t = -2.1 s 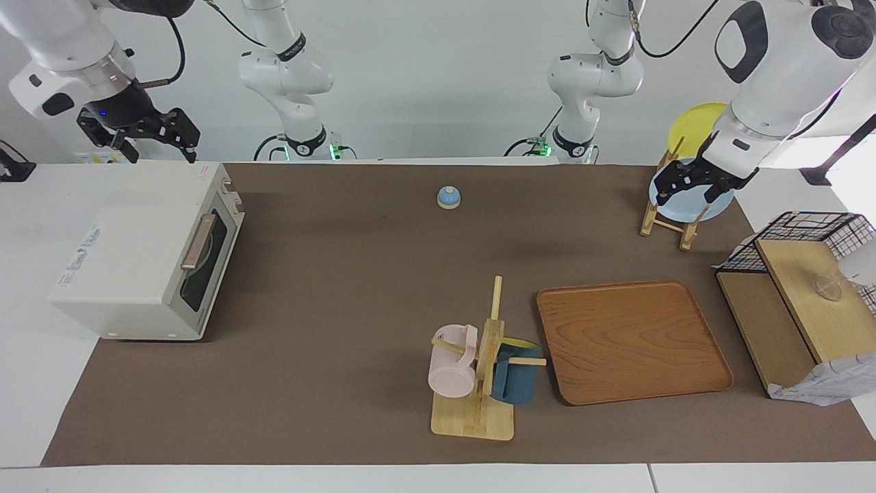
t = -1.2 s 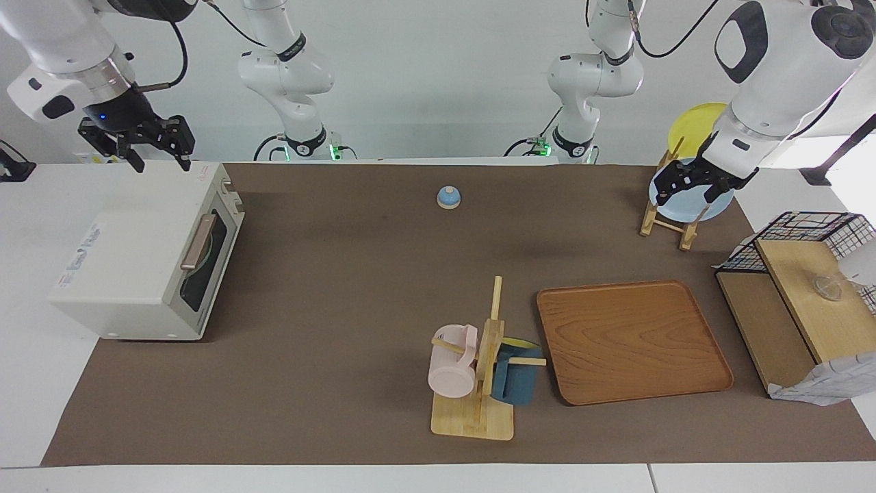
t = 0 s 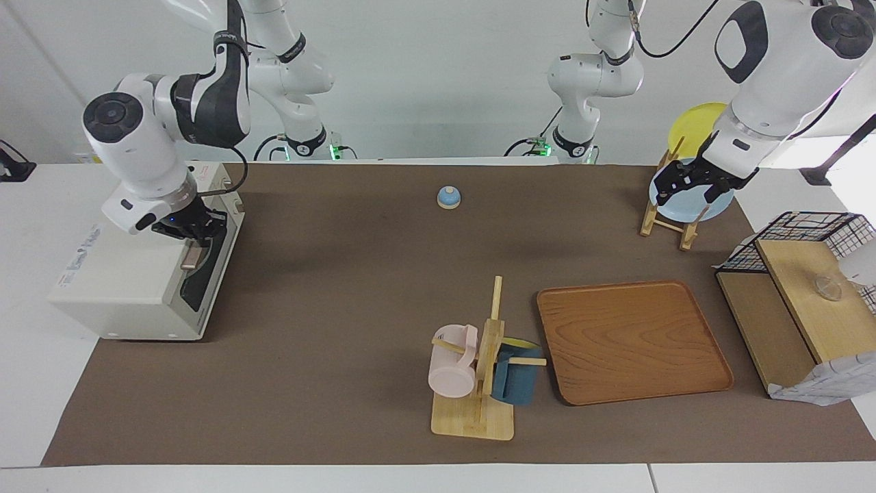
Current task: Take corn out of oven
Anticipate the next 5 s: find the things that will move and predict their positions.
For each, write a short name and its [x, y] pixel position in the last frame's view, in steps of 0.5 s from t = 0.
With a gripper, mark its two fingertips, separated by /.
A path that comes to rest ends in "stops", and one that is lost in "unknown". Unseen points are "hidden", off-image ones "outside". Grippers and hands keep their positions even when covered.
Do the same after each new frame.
oven door with glass window: [208, 260] [210, 260] [220, 262] [245, 273] [252, 281] stops
light green plate: hidden hidden [207, 255] [207, 255] [207, 255] [207, 255] [207, 255] [207, 255] [218, 261] [287, 268] [419, 265]
yellow corn cob: hidden hidden [200, 252] [204, 252] [212, 252] [212, 252] [212, 252] [212, 252] [222, 258] [285, 266] [412, 267]
robot's right gripper: [205, 243]/[205, 243] [207, 243]/[208, 243] [239, 253]/[240, 253] [279, 287]/[280, 287] [288, 297]/[288, 297] [302, 301]/[312, 301] [247, 262]/[274, 265] [236, 263]/[261, 265] [244, 264]/[250, 264] [328, 254]/[329, 254] [470, 263]/[471, 263]

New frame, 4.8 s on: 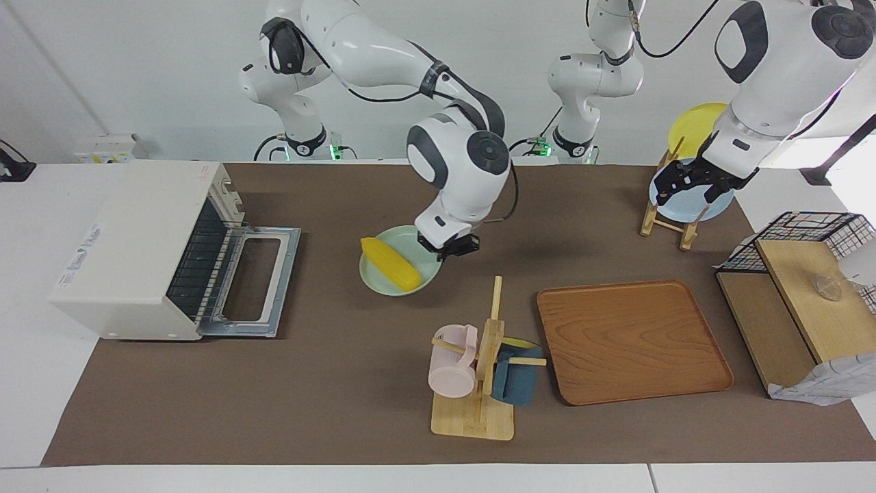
oven door with glass window: [252, 281] [252, 281] [252, 281] [252, 281] [252, 281] [252, 281] [246, 274] [220, 262] [208, 260] stops
light green plate: [400, 260] [461, 274] stops
yellow corn cob: [391, 263] [455, 275] [467, 271] [466, 272] [465, 273] [464, 272] [502, 270] [603, 306] [635, 355] [630, 348] [630, 348]
robot's left gripper: [664, 200]/[709, 195] [664, 200]/[709, 195] [656, 205]/[699, 198] [527, 242]/[555, 223] [459, 273]/[481, 250] [461, 281]/[478, 267] [476, 275]/[494, 264] [594, 312]/[616, 305] [625, 357]/[647, 353] [621, 342]/[661, 334] [662, 254]/[705, 245]
robot's right gripper: [436, 259]/[437, 259] [497, 274]/[505, 275] [438, 261]/[479, 269] [335, 282]/[360, 284] [317, 284]/[317, 284] [297, 284]/[298, 284] [284, 277]/[285, 277] [230, 249]/[232, 248] [195, 238]/[219, 237] [159, 174]/[212, 172] [147, 151]/[200, 152]

